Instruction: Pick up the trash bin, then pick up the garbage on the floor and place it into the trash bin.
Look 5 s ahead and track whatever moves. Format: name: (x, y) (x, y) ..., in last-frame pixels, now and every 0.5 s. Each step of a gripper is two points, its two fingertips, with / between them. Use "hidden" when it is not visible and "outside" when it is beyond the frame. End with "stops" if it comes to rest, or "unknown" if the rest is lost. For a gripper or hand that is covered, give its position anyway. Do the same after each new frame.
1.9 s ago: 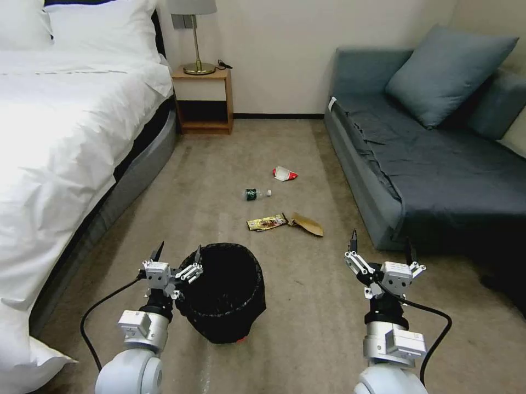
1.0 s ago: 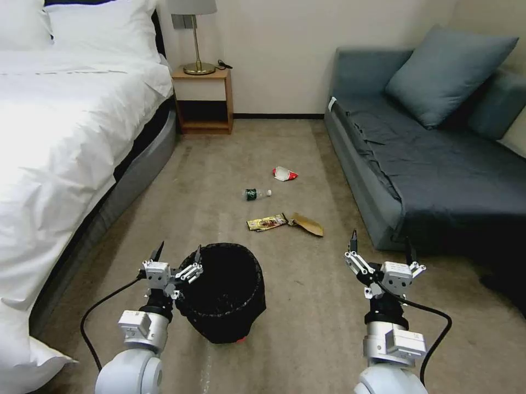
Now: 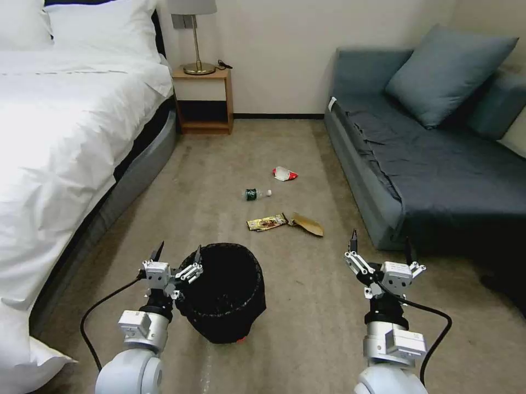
black lined trash bin: (220, 291) (220, 291) (220, 291) (220, 291) (220, 291) (220, 291) (220, 291) (221, 291) (223, 291) (201, 275) (178, 265)
robot's left gripper: (162, 247)/(201, 250) (162, 247)/(201, 250) (162, 247)/(201, 250) (130, 256)/(171, 251) (151, 263)/(187, 257) (168, 268)/(200, 261) (172, 285)/(203, 276) (179, 287)/(198, 280) (187, 286)/(189, 285) (170, 271)/(171, 270) (136, 262)/(137, 261)
robot's right gripper: (406, 241)/(356, 233) (406, 241)/(356, 233) (406, 241)/(356, 233) (408, 248)/(362, 242) (388, 256)/(344, 254) (397, 254)/(352, 251) (400, 252)/(354, 248) (400, 252)/(355, 248) (400, 251)/(356, 246) (406, 246)/(362, 238) (394, 239)/(351, 233)

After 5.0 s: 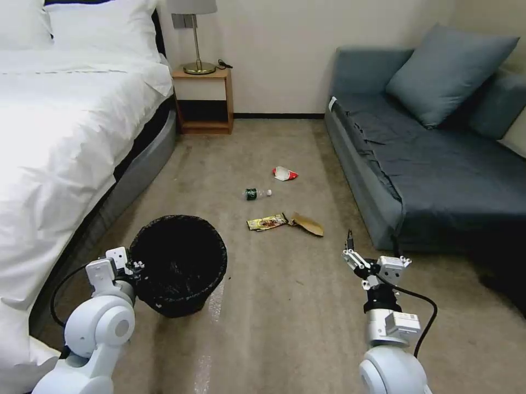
black lined trash bin: (178, 265) (178, 268) (175, 265) (175, 264) (176, 265) (181, 264) (186, 263) (191, 263) (192, 264) (192, 268) (191, 272)
brown paper scrap: (307, 224) (307, 227) (312, 255) (318, 291) (324, 321) stops
yellow snack wrapper: (267, 222) (266, 225) (268, 252) (268, 285) (269, 314) stops
clear plastic bottle with green label: (256, 195) (256, 196) (256, 217) (255, 242) (253, 264) stops
red and white wrapper: (284, 174) (284, 176) (286, 192) (289, 212) (291, 228) stops
robot's left gripper: (136, 262)/(137, 261) (135, 265)/(136, 264) (133, 263)/(135, 262) (134, 262)/(135, 262) (135, 263)/(136, 263) (144, 258)/(145, 258) (148, 260)/(150, 260) (151, 262)/(152, 261) (152, 263)/(153, 263) (152, 267)/(154, 267) (152, 272)/(153, 271)
robot's right gripper: (394, 239)/(351, 233) (384, 239)/(342, 236) (379, 238)/(338, 235) (380, 238)/(339, 236) (369, 233)/(330, 234) (357, 270)/(330, 284) (356, 283)/(330, 299) (368, 230)/(336, 233) (358, 250)/(327, 254) (342, 283)/(326, 307) (330, 289)/(316, 311)

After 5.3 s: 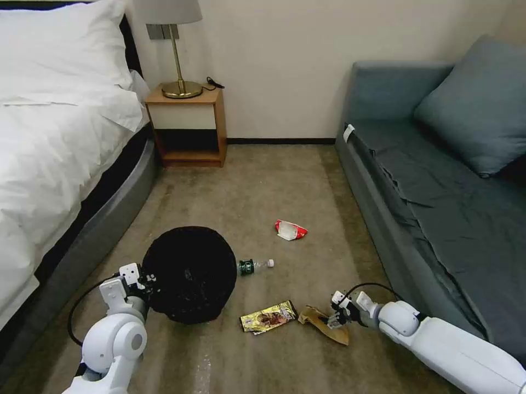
brown paper scrap: (325, 325) (325, 322) (326, 315) (307, 283) (258, 252) (208, 263) (195, 275) (191, 288) (189, 294) stops
robot's right gripper: (335, 295)/(322, 318) (336, 311)/(328, 327) (334, 316)/(333, 319) (334, 292)/(333, 292) (233, 248)/(233, 248) (209, 262)/(207, 263) (222, 241)/(204, 254) (290, 243)/(269, 267) (285, 287)/(279, 318) (290, 300)/(288, 330) (289, 298)/(287, 327)

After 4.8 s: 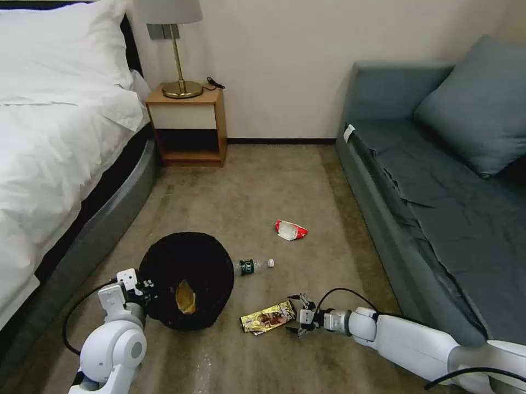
black lined trash bin: (186, 281) (187, 281) (186, 282) (186, 282) (186, 281) (189, 279) (193, 277) (192, 273) (190, 272) stops
brown paper scrap: (186, 297) (187, 297) (186, 298) (186, 299) (186, 297) (188, 295) (192, 294) (193, 290) stops
yellow snack wrapper: (269, 318) (269, 318) (265, 318) (267, 312) (272, 283) (258, 219) (200, 226) (190, 255) (191, 270) stops
robot's right gripper: (291, 297)/(288, 327) (284, 298)/(281, 327) (279, 301)/(276, 327) (279, 307)/(278, 314) (285, 294)/(285, 295) (278, 216)/(278, 216) (208, 245)/(208, 245) (204, 261)/(199, 266) (258, 189)/(234, 203) (396, 156)/(347, 162) (422, 237)/(370, 231)

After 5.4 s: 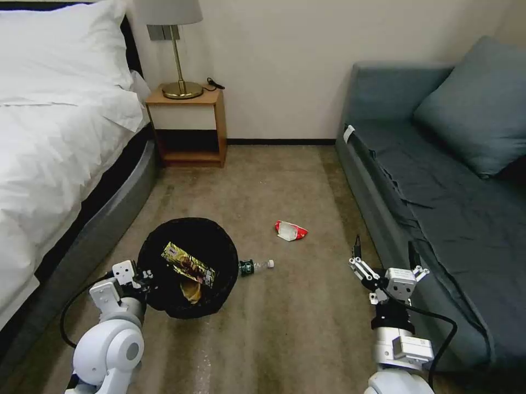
yellow snack wrapper: (189, 264) (188, 264) (187, 264) (187, 264) (187, 266) (186, 268) (184, 269) (181, 270) stops
clear plastic bottle with green label: (252, 267) (252, 291) (252, 316) (251, 325) (251, 325) (251, 324) (251, 324) (251, 323) (249, 320) (247, 316) (254, 307)
red and white wrapper: (291, 231) (293, 249) (296, 267) (296, 274) stops
robot's left gripper: (146, 268)/(148, 268) (145, 268)/(146, 267) (145, 268)/(146, 267) (144, 270)/(145, 269) (146, 272)/(147, 271) (145, 272)/(146, 271) (143, 274)/(145, 274) (139, 276)/(141, 276) stops
robot's right gripper: (409, 245)/(359, 239) (401, 244)/(353, 240) (393, 240)/(346, 237) (341, 235)/(305, 247) (333, 245)/(302, 256) (295, 273)/(276, 297) (280, 293)/(268, 321) (275, 298)/(266, 327) (268, 297)/(261, 324) (264, 306)/(260, 324) (263, 312)/(261, 319)

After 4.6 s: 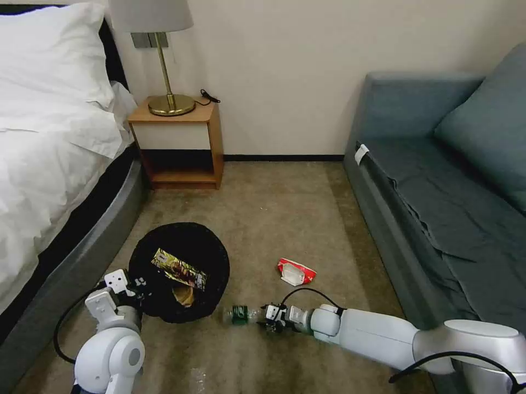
black lined trash bin: (179, 272) (179, 272) (181, 272) (185, 271) (188, 270) (192, 269) (190, 270) (187, 270) (183, 272) stops
brown paper scrap: (183, 291) (183, 291) (185, 290) (188, 289) (192, 288) (196, 287) (193, 288) (190, 289) (187, 291) stops
yellow snack wrapper: (179, 269) (179, 269) (181, 269) (185, 269) (189, 268) (192, 268) (190, 270) (187, 272) (183, 274) stops
clear plastic bottle with green label: (247, 315) (255, 305) (275, 266) (263, 244) (226, 248) (188, 251) (192, 261) (195, 269) (192, 269) stops
robot's left gripper: (138, 276)/(139, 276) (138, 277)/(139, 276) (139, 275)/(140, 274) (148, 275)/(149, 275) (151, 273)/(152, 272) (152, 272)/(153, 272) (149, 273)/(151, 272) (146, 274)/(147, 274) (142, 276)/(143, 276) stops
robot's right gripper: (264, 308)/(260, 323) (266, 311)/(264, 317) (288, 278)/(286, 285) (279, 209)/(274, 216) (214, 255)/(208, 263) (217, 256)/(206, 271) (238, 228)/(216, 256) (290, 221)/(273, 243) (296, 242)/(283, 263) (299, 253)/(287, 274) (303, 263)/(294, 279)

